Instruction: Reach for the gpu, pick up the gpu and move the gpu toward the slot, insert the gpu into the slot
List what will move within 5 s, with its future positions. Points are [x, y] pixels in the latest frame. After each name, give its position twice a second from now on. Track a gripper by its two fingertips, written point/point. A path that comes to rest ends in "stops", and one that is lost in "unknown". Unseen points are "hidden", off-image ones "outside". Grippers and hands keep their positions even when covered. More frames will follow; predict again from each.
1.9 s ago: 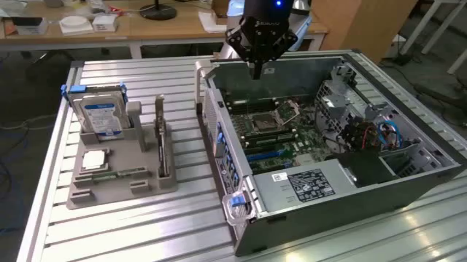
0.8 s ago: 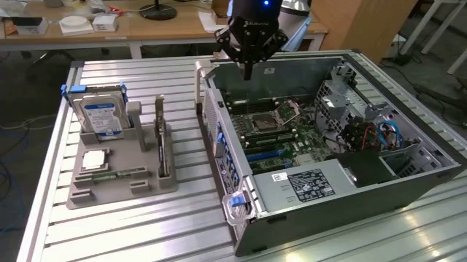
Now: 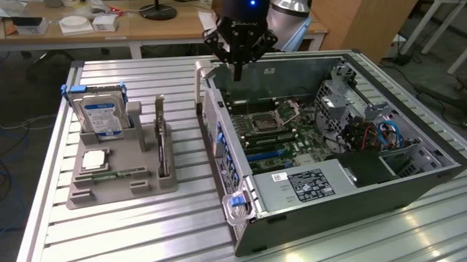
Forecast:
gripper: [236, 79]/[236, 79] [229, 79]/[229, 79] [223, 80]/[223, 80] [216, 80]/[216, 80] [208, 81]/[208, 81] [199, 82]/[199, 82] [189, 83]/[189, 83] [177, 84]/[177, 84] [165, 85]/[165, 85] [153, 87]/[153, 87] [143, 88]/[143, 88]

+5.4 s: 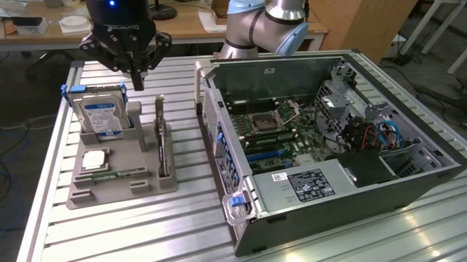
gripper: [140, 88]/[139, 88] [140, 88]/[139, 88] [140, 88]/[139, 88] [145, 88]/[134, 88] [149, 88]/[130, 90] [154, 89]/[124, 92] [154, 93]/[125, 97] [155, 97]/[126, 101] [155, 100]/[127, 105] [156, 104]/[128, 109] [157, 109]/[129, 114]

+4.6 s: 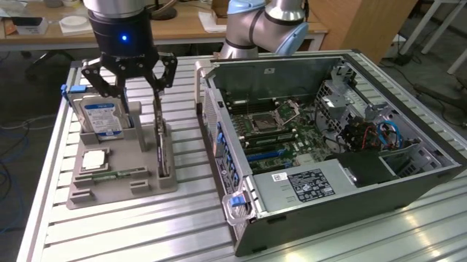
gripper: [156, 105]/[128, 110] [158, 110]/[130, 115] [163, 113]/[136, 118] [164, 117]/[137, 122] [165, 121]/[139, 124] [167, 124]/[141, 128] [168, 128]/[142, 131] [168, 132]/[143, 135] [169, 135]/[144, 138] [169, 139]/[145, 141] [171, 142]/[146, 144]

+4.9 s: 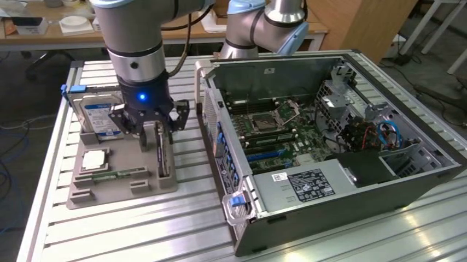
gripper: [170, 141]/[146, 143] [172, 144]/[148, 146] [172, 147]/[148, 149] [172, 149]/[149, 150] [172, 148]/[149, 151] [173, 148]/[149, 151] [168, 149]/[154, 151] [165, 150]/[157, 151] stops

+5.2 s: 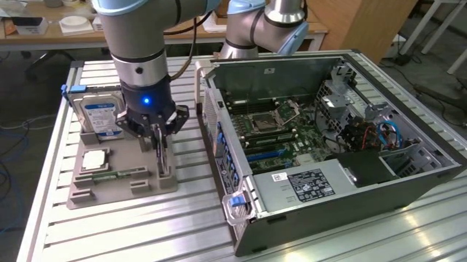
graphics card: [161, 143] [159, 139] [159, 135] [158, 131] [156, 124] [155, 114] [154, 105] [153, 97] [150, 84] [148, 74] [152, 67]
gripper: [164, 145]/[156, 146] [163, 140]/[155, 141] [163, 137]/[155, 138] [162, 131]/[154, 132] [161, 123]/[152, 124] [160, 115]/[150, 115] [158, 106]/[149, 106] [157, 96]/[147, 97] [155, 85]/[145, 86] [153, 74]/[143, 75] [152, 62]/[141, 63]

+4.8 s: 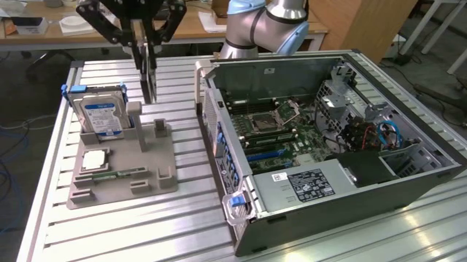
graphics card: [147, 68] [160, 65] [172, 63] [184, 60] [195, 58] [208, 58] [221, 58] [232, 59] [242, 59] [249, 59] [256, 59]
gripper: [152, 67]/[141, 67] [159, 61]/[148, 61] [173, 59]/[162, 59] [185, 58]/[175, 58] [197, 57]/[187, 57] [211, 56]/[201, 56] [222, 56]/[212, 56] [233, 55]/[223, 55] [243, 55]/[234, 55] [251, 56]/[242, 56] [257, 56]/[248, 56]

